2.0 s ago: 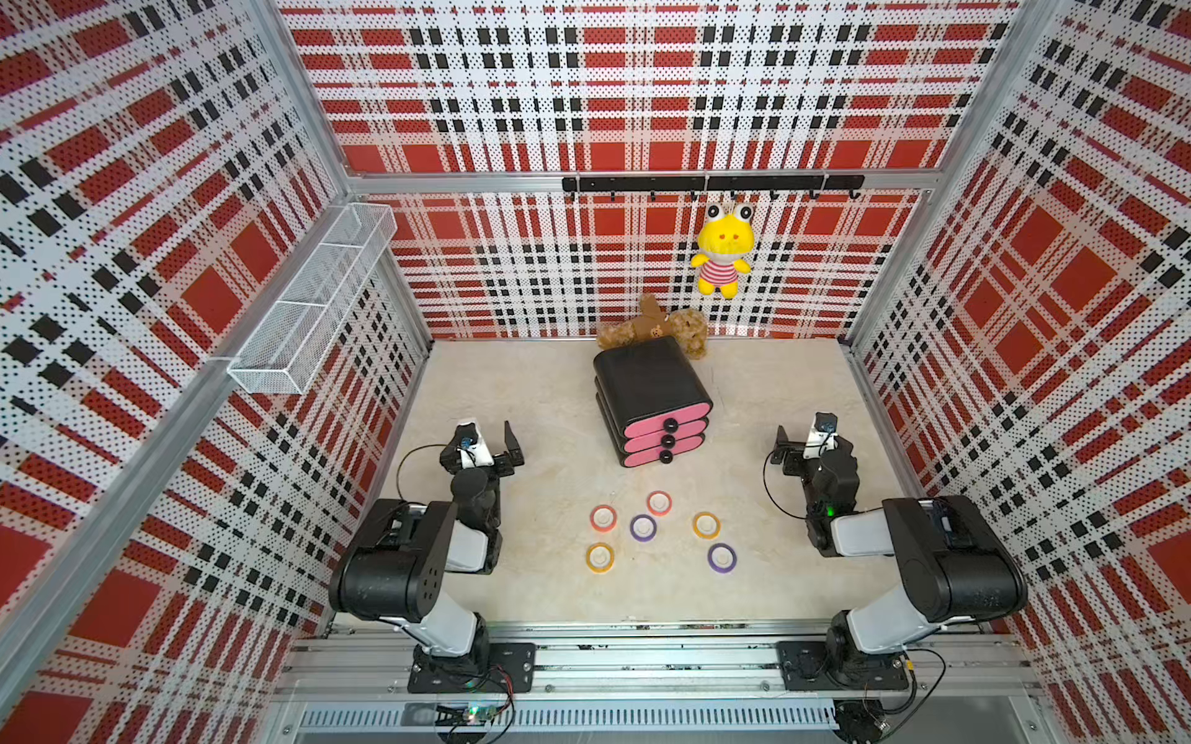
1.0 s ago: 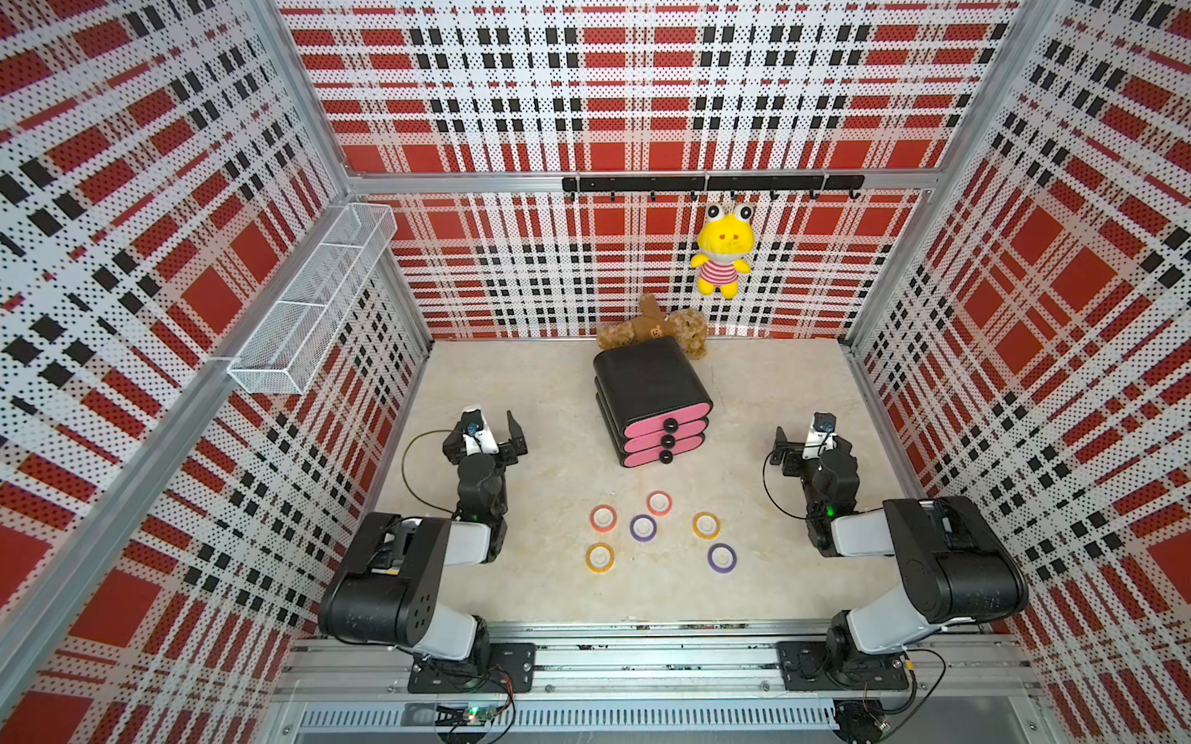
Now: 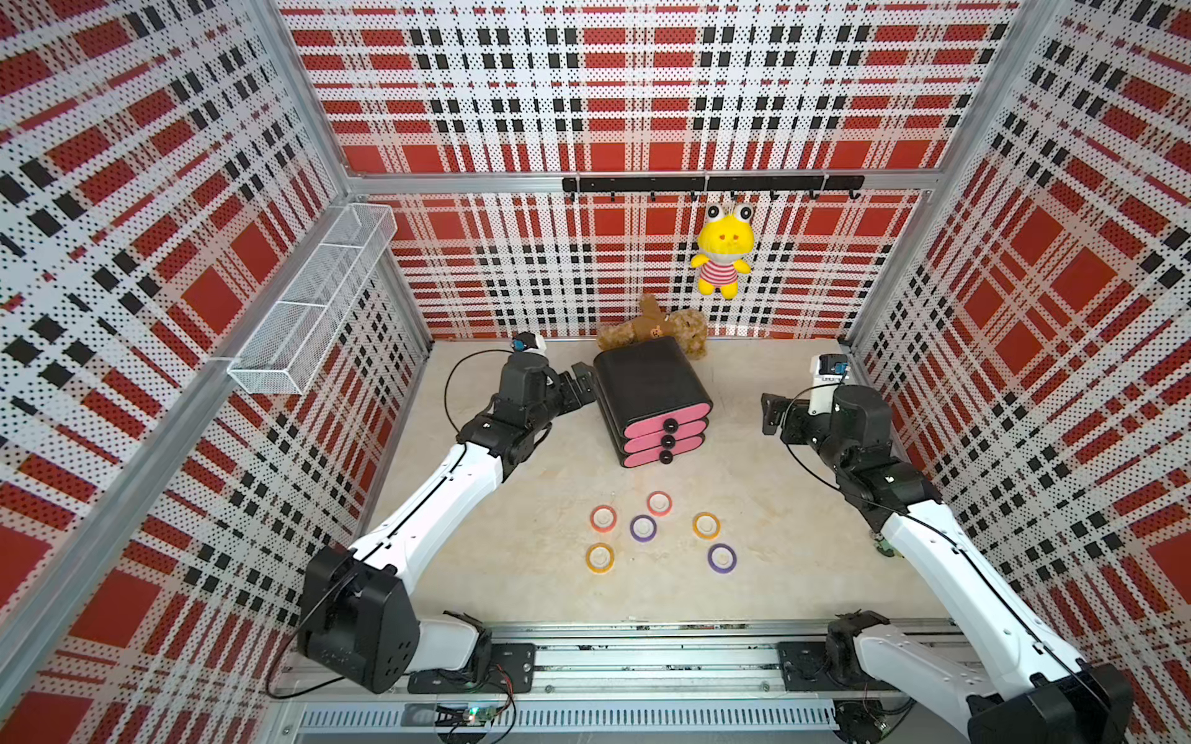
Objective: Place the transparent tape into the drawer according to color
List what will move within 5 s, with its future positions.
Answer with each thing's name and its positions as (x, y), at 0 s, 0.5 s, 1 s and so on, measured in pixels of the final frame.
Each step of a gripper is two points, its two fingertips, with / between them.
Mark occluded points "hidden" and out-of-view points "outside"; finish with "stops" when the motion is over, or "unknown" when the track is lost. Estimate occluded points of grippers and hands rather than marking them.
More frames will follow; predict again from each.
robot's left gripper: (552, 387)/(593, 370) (586, 408)/(624, 388) (602, 413)/(634, 396) (609, 410)/(638, 393) stops
robot's right gripper: (763, 397)/(813, 399) (703, 427)/(746, 420) (677, 436)/(716, 427) (666, 437)/(697, 430) (659, 424)/(683, 422) (657, 428)/(675, 427) (660, 427)/(673, 427) (667, 442)/(680, 441) (674, 457)/(687, 457) stops

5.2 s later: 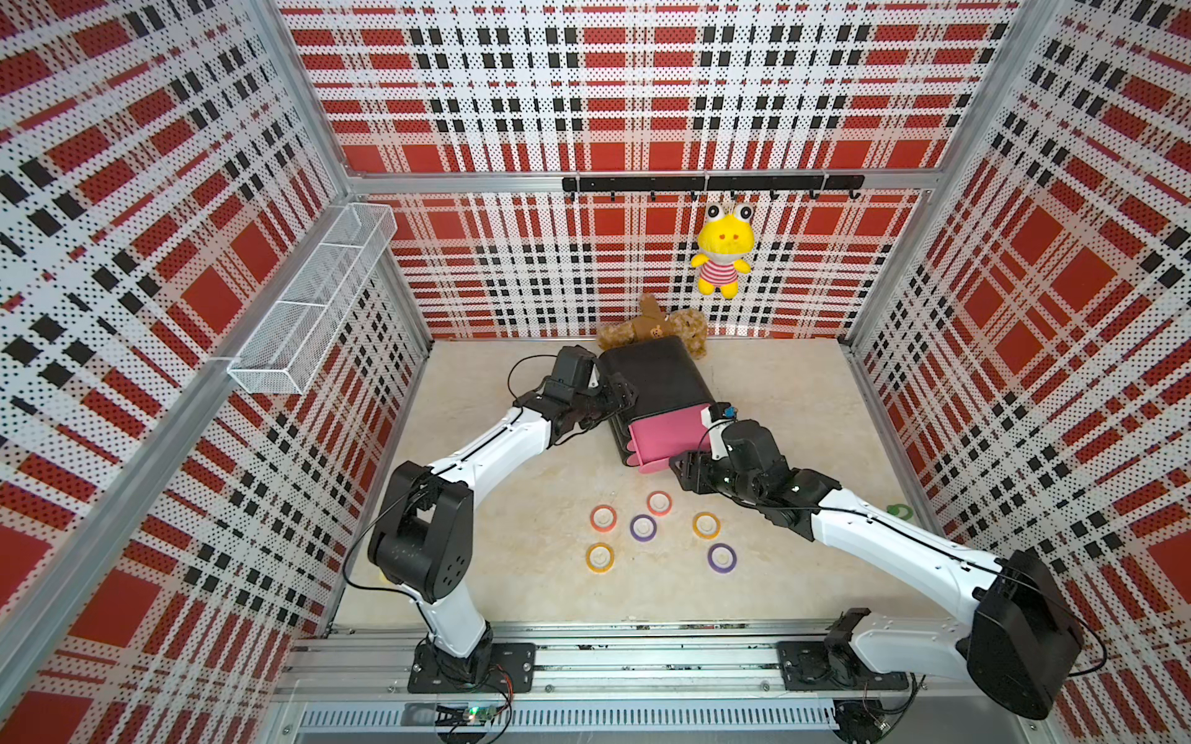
robot's left gripper: (612, 408)/(638, 393) (612, 410)/(640, 393) (603, 420)/(639, 400) (567, 424)/(607, 408) (547, 455)/(589, 443) (554, 458)/(590, 446) (549, 453)/(584, 440) stops
robot's right gripper: (670, 462)/(697, 461) (670, 457)/(707, 455) (692, 469)/(735, 464) (710, 510)/(755, 508) (709, 551)/(755, 544) (705, 561)/(749, 553) (704, 565)/(742, 557) (707, 564)/(735, 557) (708, 565)/(735, 557) (709, 560)/(736, 553) (713, 555)/(741, 548)

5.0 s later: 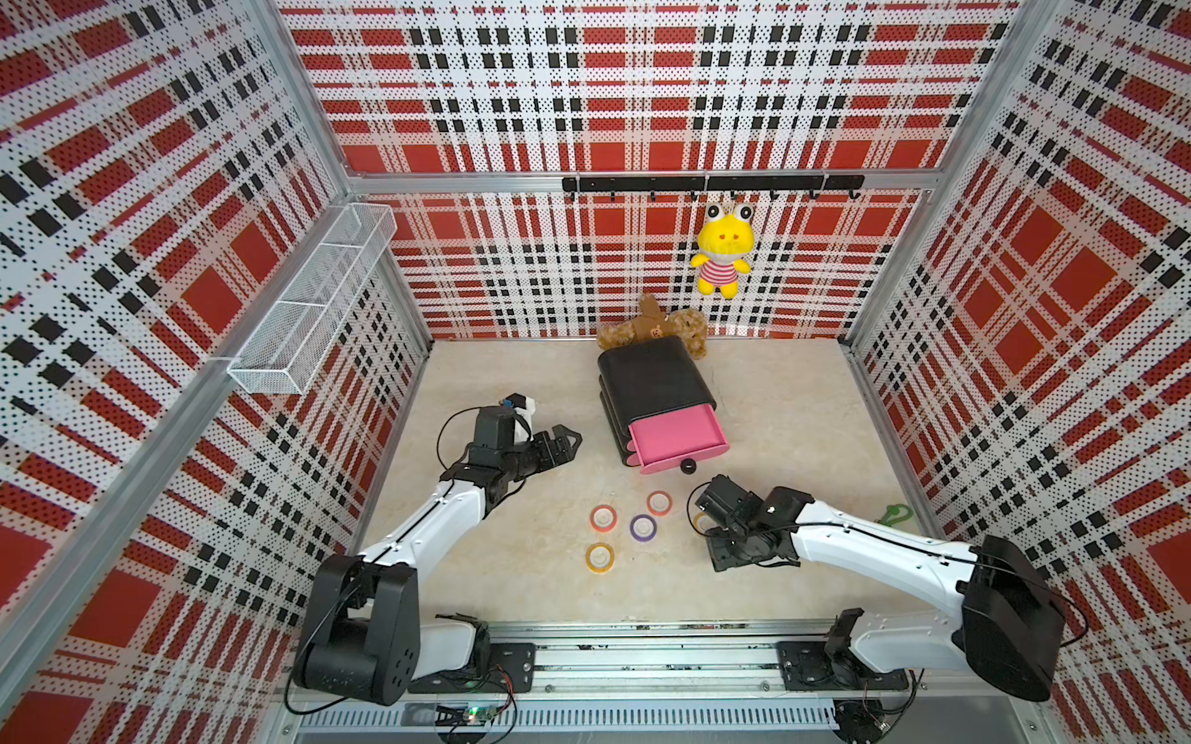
robot's left gripper: (546, 452)/(579, 438) (547, 452)/(580, 438) (550, 453)/(582, 439) (550, 453)/(582, 439) (550, 453)/(583, 440) (554, 456)/(588, 444) (567, 468)/(605, 462) (594, 505)/(635, 515) (617, 516)/(657, 538) (625, 512)/(665, 536) (630, 516)/(662, 538)
robot's right gripper: (713, 555)/(741, 548) (714, 531)/(744, 525) (703, 491)/(734, 484) (700, 451)/(730, 444) (687, 432)/(715, 424) (674, 428)/(713, 416) (691, 428)/(735, 419) (712, 446)/(757, 440) (728, 442)/(775, 438) (739, 441)/(787, 438) (745, 442)/(793, 440)

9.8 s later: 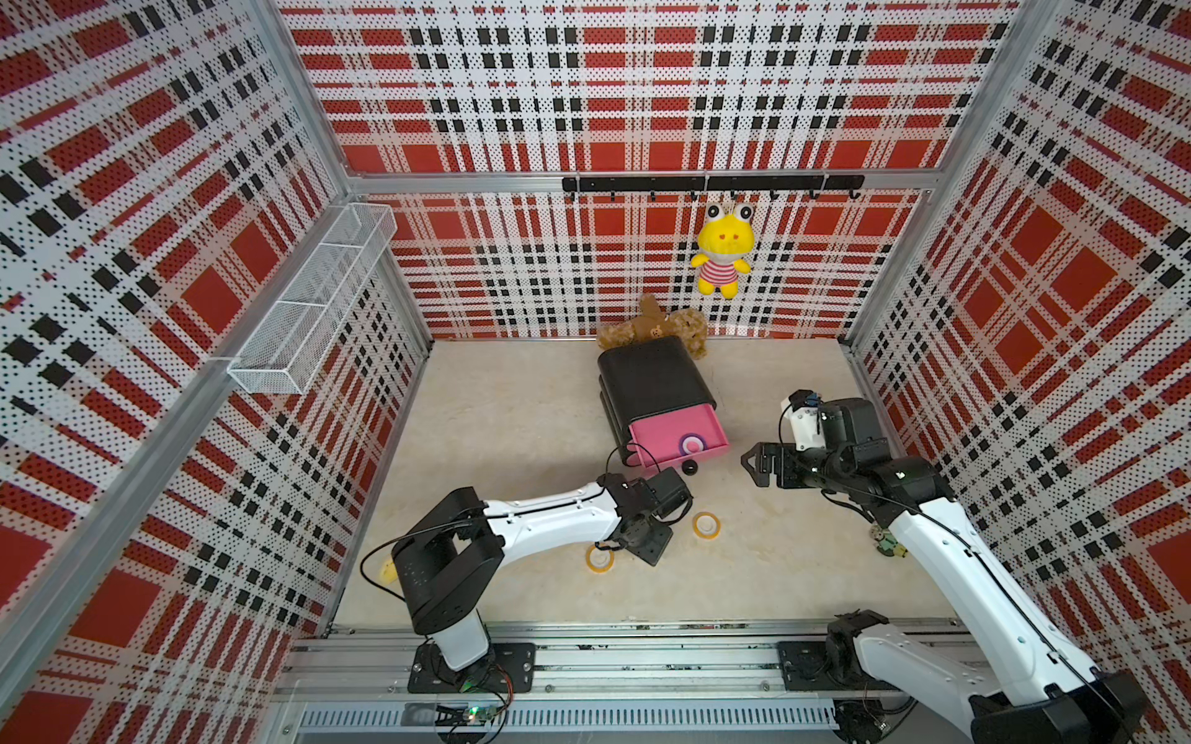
robot's left gripper: (632, 535)/(657, 550) (620, 529)/(647, 543) (606, 490)/(634, 501) (625, 435)/(653, 448) (647, 422)/(674, 436) (648, 421)/(683, 439) (651, 402)/(694, 423) (591, 382)/(636, 382) (592, 395)/(630, 387) (608, 403)/(636, 395) (610, 401)/(636, 394)
robot's right gripper: (743, 460)/(788, 460) (740, 460)/(783, 460) (737, 455)/(780, 455) (736, 452)/(778, 452) (736, 452)/(779, 452) (736, 452)/(779, 452) (732, 461)/(774, 461) (708, 479)/(749, 474) (700, 473)/(740, 466) (694, 475)/(733, 468) (686, 481)/(718, 473)

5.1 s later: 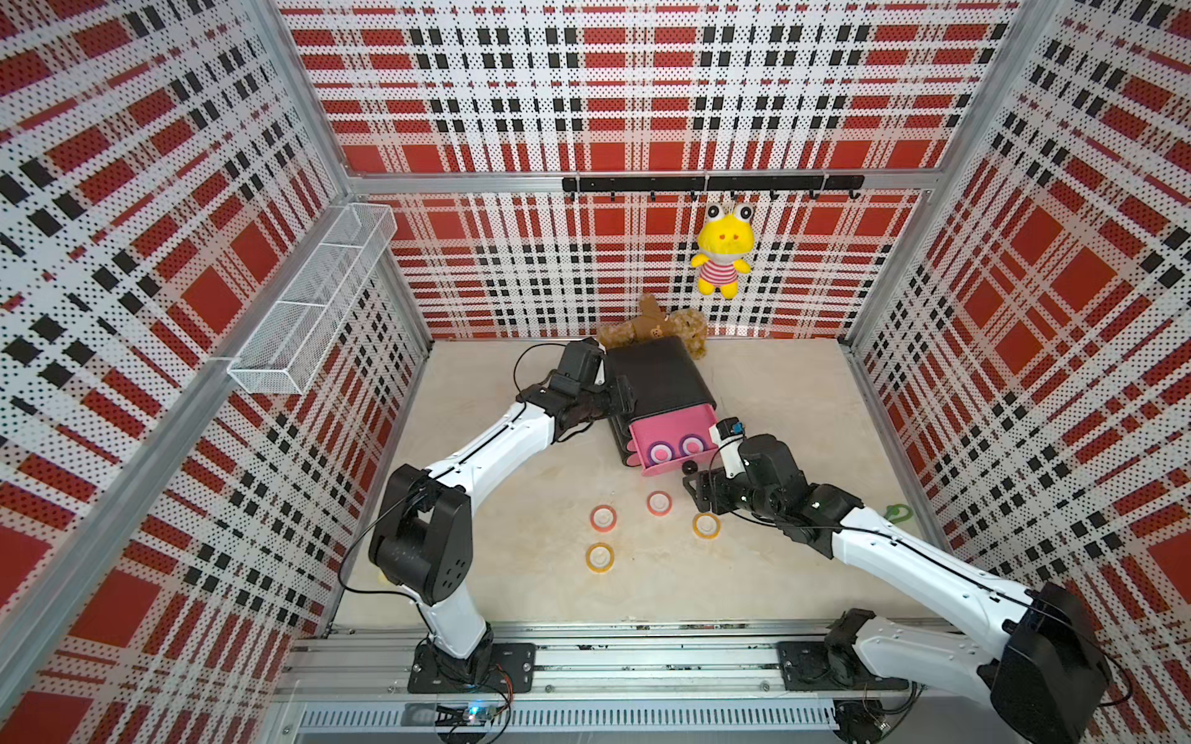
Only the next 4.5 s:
pink drawer with black knob: (677, 437) (677, 437) (677, 436) (674, 433) (670, 428) (668, 424) (666, 419) stops
purple tape roll: (690, 445) (690, 445) (690, 444) (689, 440) (687, 432) (684, 424) (681, 418) hidden hidden hidden
purple tape roll: (661, 452) (661, 452) (661, 451) (660, 448) (657, 439) (654, 431) (651, 424) hidden hidden hidden
robot's right gripper: (684, 481)/(716, 473) (683, 476)/(706, 470) (683, 471)/(698, 468) (683, 464)/(698, 461) (679, 456)/(694, 452) (674, 448)/(689, 445) (667, 438)/(683, 435) (662, 424)/(680, 420) (655, 414)/(677, 410) (670, 423)/(708, 416)

